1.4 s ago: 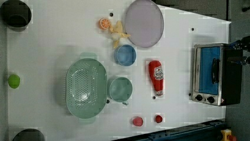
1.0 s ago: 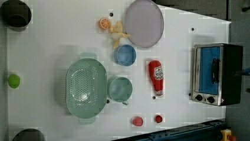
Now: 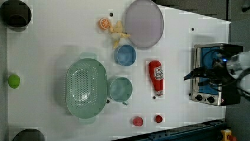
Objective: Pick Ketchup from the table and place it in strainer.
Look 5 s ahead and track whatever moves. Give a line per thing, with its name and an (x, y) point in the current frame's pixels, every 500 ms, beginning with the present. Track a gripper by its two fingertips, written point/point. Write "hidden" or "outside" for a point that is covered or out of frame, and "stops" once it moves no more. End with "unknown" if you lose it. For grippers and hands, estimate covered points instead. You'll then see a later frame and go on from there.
red plush ketchup bottle: (157, 76) (157, 76) (157, 76) (157, 77) (165, 77) (180, 74) (161, 76) (128, 80) (102, 83) (94, 84) (86, 85)
black robot gripper: (184, 79)/(198, 84) (170, 73)/(176, 73) (160, 72)/(165, 72) (155, 77)/(160, 76) (159, 78)/(164, 77) (173, 74)/(177, 75) (152, 77)/(157, 78) (119, 82)/(124, 82) (99, 85)/(105, 86) (111, 86)/(117, 86) (122, 86)/(130, 87)

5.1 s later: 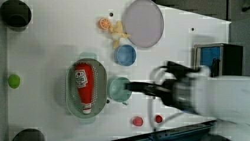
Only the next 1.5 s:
black robot gripper: (125, 86)/(133, 87) (179, 72)/(192, 81) (222, 55)/(231, 74) (238, 55)/(246, 74)

